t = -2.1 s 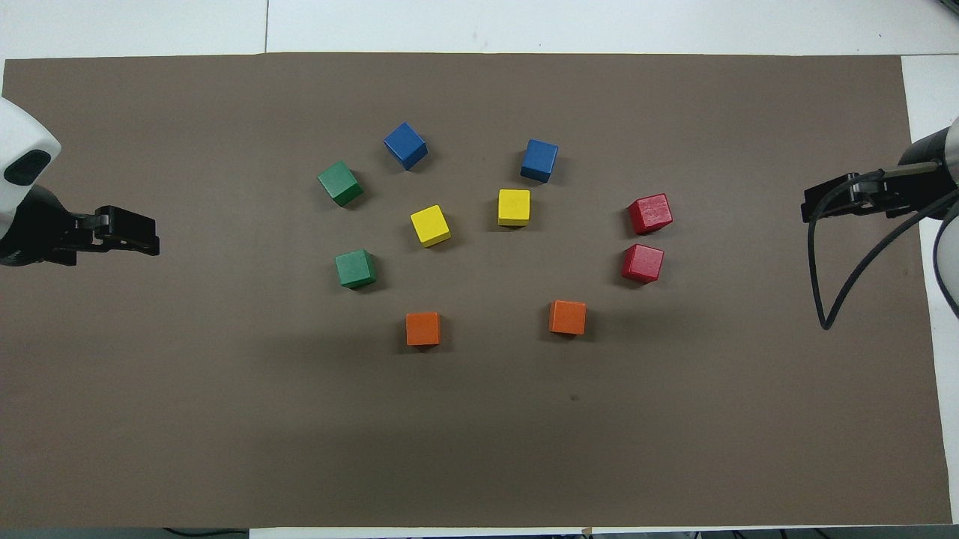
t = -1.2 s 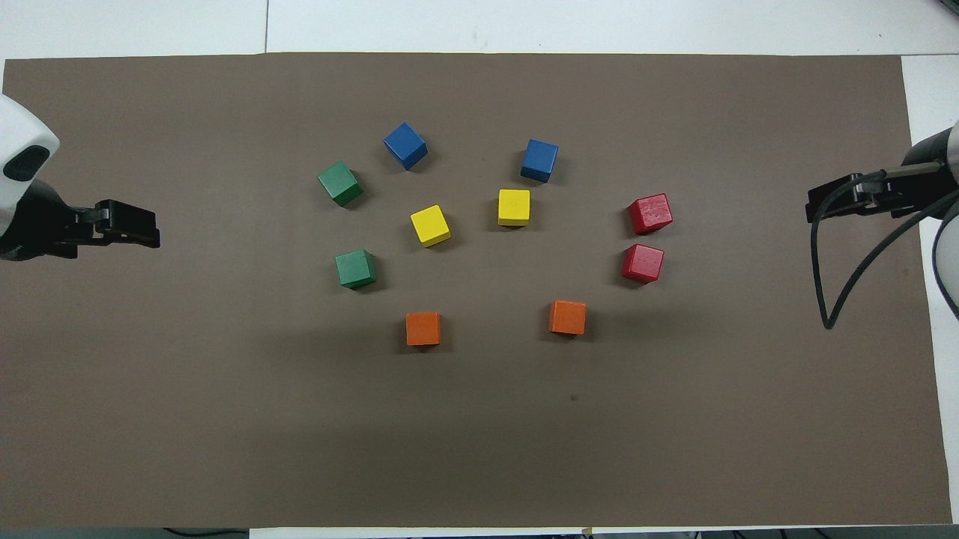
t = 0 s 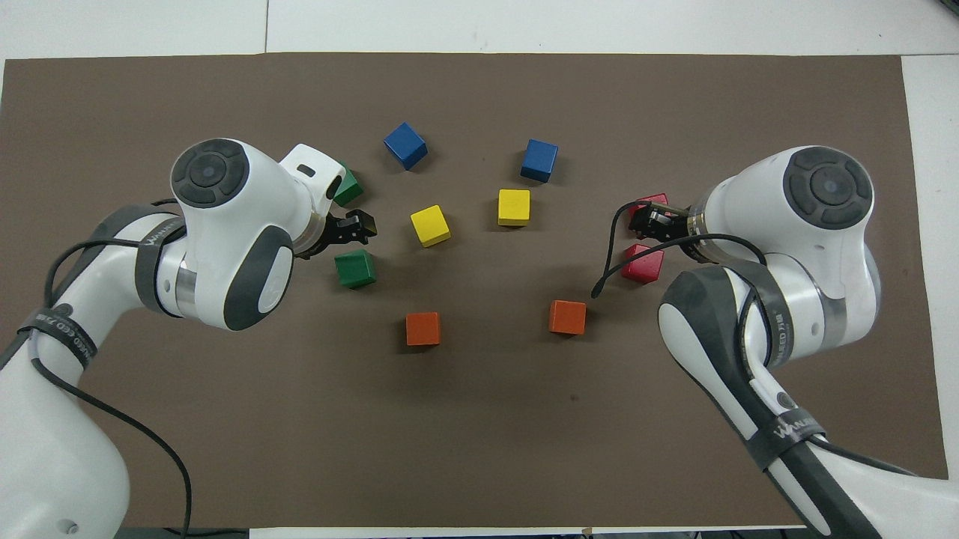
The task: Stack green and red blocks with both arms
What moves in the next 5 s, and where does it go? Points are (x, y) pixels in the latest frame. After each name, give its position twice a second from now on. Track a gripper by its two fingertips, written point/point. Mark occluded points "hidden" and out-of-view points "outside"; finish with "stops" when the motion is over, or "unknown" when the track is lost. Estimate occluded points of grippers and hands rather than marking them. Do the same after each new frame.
green block: (355, 269) (352, 269) (305, 260) (187, 235) (200, 241) stops
green block: (340, 184) (340, 184) (340, 184) (340, 184) (340, 184) (340, 184) (340, 184) (340, 184) (342, 183) (331, 189) (194, 213)
red block: (643, 264) (643, 264) (643, 264) (643, 264) (671, 256) (729, 242) (764, 238) (763, 237) (755, 238) hidden hidden
robot's left gripper: (364, 237)/(310, 252) (374, 251)/(325, 266) (323, 243)/(292, 251) (201, 225)/(169, 231) (217, 234)/(186, 239) (230, 185)/(176, 202) (342, 159)/(299, 192) (354, 162)/(314, 194) (346, 158)/(321, 178) (273, 172)/(242, 184) (198, 209)/(163, 213)
robot's right gripper: (700, 254)/(644, 234) (684, 277)/(631, 259) (677, 280)/(627, 262) (662, 276)/(624, 263) (673, 271)/(644, 263) (777, 241)/(745, 240) (779, 243)/(748, 243) (785, 240)/(744, 239) (767, 205)/(710, 211) (707, 203)/(652, 210) (682, 201)/(630, 209)

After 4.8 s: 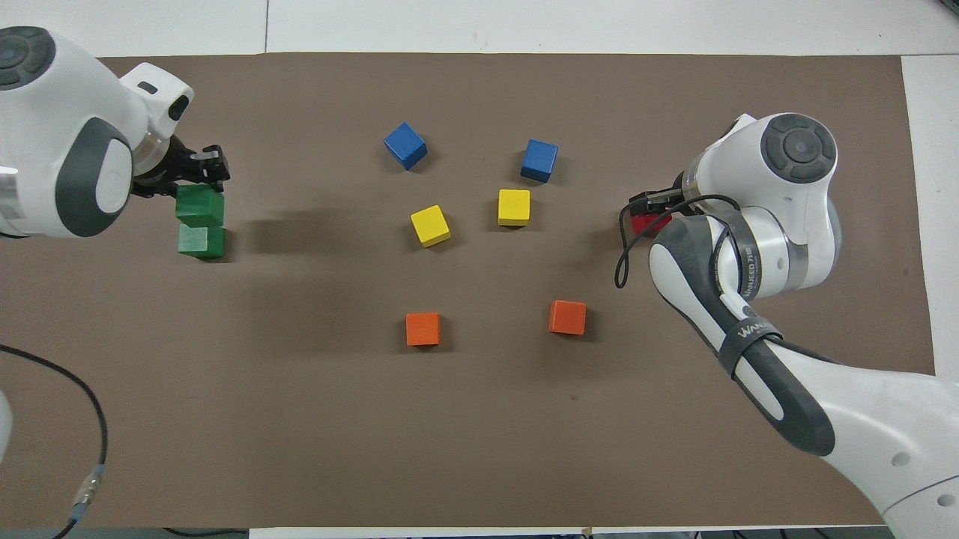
green block: (199, 205) (186, 223) (176, 228) (179, 229) stops
red block: (649, 214) (649, 214) (649, 214) (709, 214) (778, 214) (775, 219) stops
robot's left gripper: (198, 195)/(163, 202) (205, 213)/(171, 217) (192, 207)/(159, 213) (200, 208)/(168, 214) (209, 210)/(154, 219) (165, 199)/(103, 209) (102, 239)/(22, 252) (96, 262)/(15, 275) (97, 273)/(15, 285) (106, 272)/(23, 283) (115, 268)/(32, 276)
robot's right gripper: (693, 201)/(640, 208) (674, 201)/(623, 208) (662, 208)/(632, 212) (682, 216)/(652, 219) (783, 211)/(750, 212) (780, 219)/(748, 219) (781, 222)/(749, 222) (785, 220)/(750, 218) (805, 228)/(748, 224) (874, 215)/(802, 217) (920, 241)/(840, 246)

